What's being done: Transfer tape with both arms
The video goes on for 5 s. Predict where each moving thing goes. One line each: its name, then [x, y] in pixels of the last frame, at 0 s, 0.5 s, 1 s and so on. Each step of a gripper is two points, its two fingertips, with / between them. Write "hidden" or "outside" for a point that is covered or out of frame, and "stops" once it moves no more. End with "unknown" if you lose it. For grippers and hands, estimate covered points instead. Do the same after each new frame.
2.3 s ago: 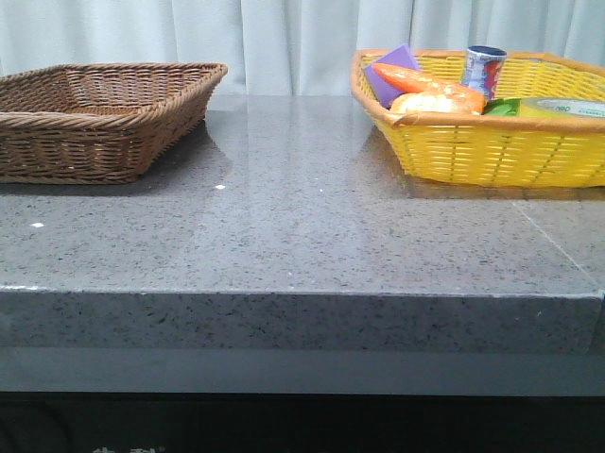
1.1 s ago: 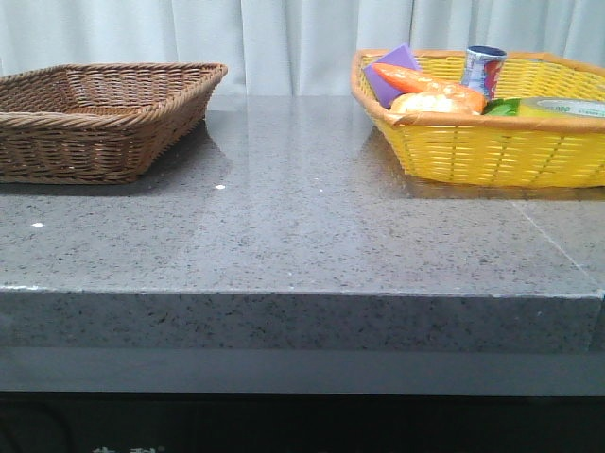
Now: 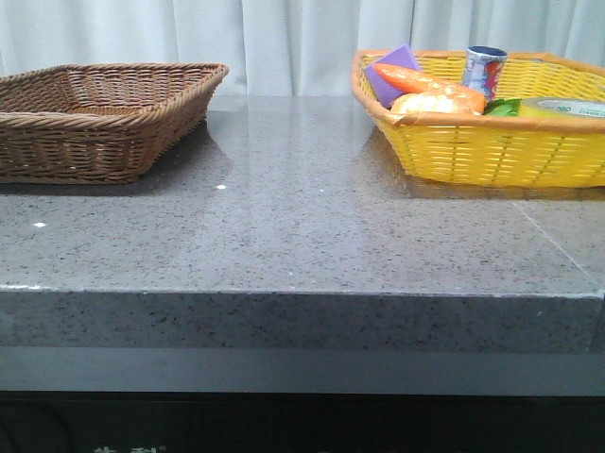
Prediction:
yellow tape roll: [573, 121] [573, 121] [573, 121] [573, 121] [576, 120] [579, 111] [578, 45] [398, 3] [258, 136] [230, 182] [227, 191]
robot's right gripper: outside outside outside [555, 35]/outside [509, 102]/[564, 108] [525, 114]/[547, 116] [552, 11]/[575, 15] outside [182, 116]/[211, 113] [164, 183]/[198, 176] outside

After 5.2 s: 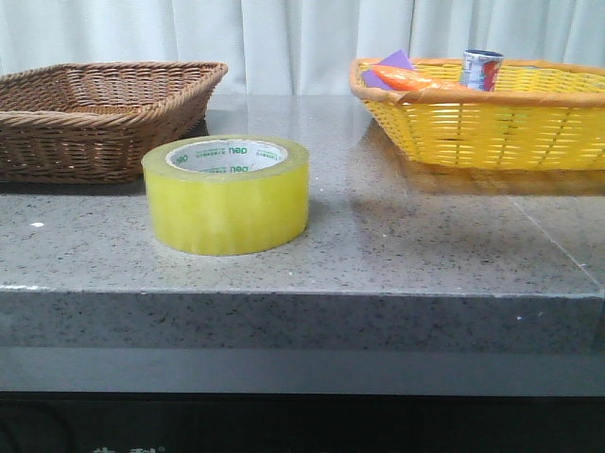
yellow tape roll: [226, 194] [226, 194] [226, 194] [226, 194] [226, 194] [226, 194] [226, 194] [231, 185] [193, 35] [146, 36] [96, 82]
robot's left gripper: outside outside outside outside outside/[15, 68] [138, 154]/[197, 142] [154, 183]/[210, 173] [172, 169]/[193, 166] outside outside outside/[24, 85]

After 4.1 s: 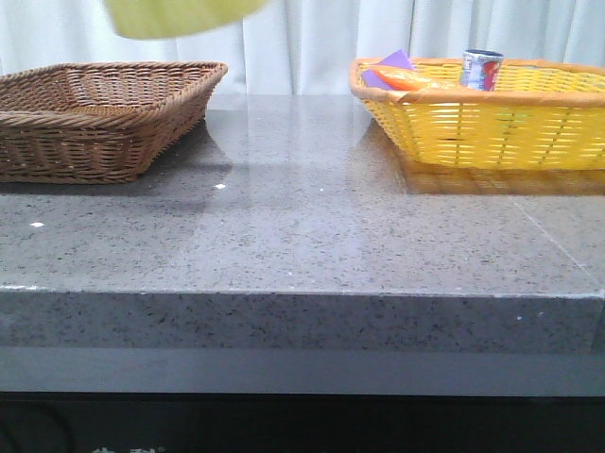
yellow tape roll: [184, 1] [134, 47] [85, 93] [64, 111] stops
robot's left gripper: outside outside outside/[29, 83] outside outside stops

